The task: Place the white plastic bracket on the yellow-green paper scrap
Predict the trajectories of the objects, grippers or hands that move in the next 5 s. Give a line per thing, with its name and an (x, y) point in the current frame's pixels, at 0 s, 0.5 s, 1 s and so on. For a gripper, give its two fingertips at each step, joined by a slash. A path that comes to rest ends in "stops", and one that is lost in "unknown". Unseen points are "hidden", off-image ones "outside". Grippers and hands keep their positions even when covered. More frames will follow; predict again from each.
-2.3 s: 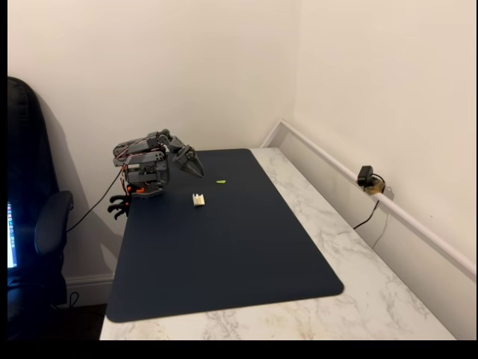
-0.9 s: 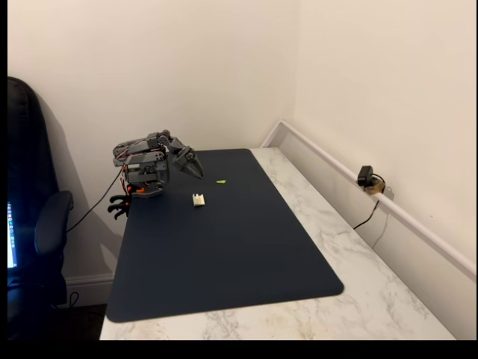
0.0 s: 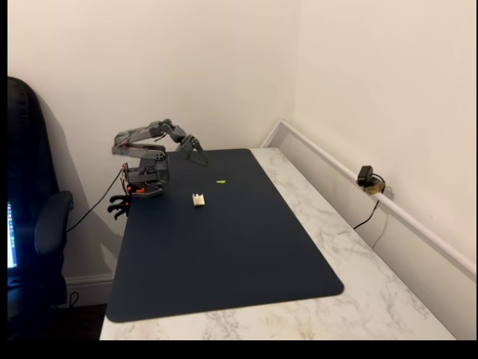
white plastic bracket: (199, 200) (199, 200) (199, 200) (199, 200) (199, 200) (199, 200) (199, 200) (199, 199) (207, 185) (216, 172) (220, 176)
grey robot gripper: (205, 166)/(208, 164) (205, 164)/(211, 163) (199, 170)/(212, 168) (190, 183)/(209, 181) (188, 195)/(210, 192) (190, 201)/(213, 198) (192, 204)/(212, 202) (193, 204)/(207, 203) (201, 190)/(213, 188) (211, 176)/(221, 174) (215, 179)/(223, 178)

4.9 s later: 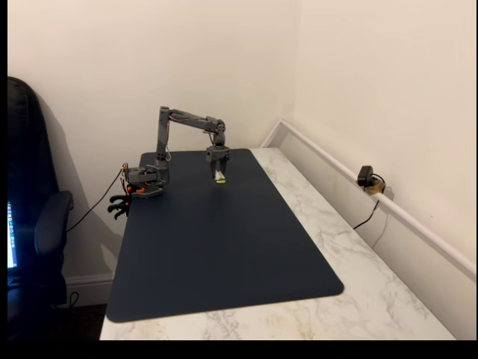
grey robot gripper: (214, 179)/(223, 177) (218, 181)/(226, 179) (219, 182)/(228, 179) (217, 175)/(223, 173) (214, 169)/(219, 166) (212, 162)/(214, 159) (207, 170)/(209, 168) (205, 175)/(206, 173) stops

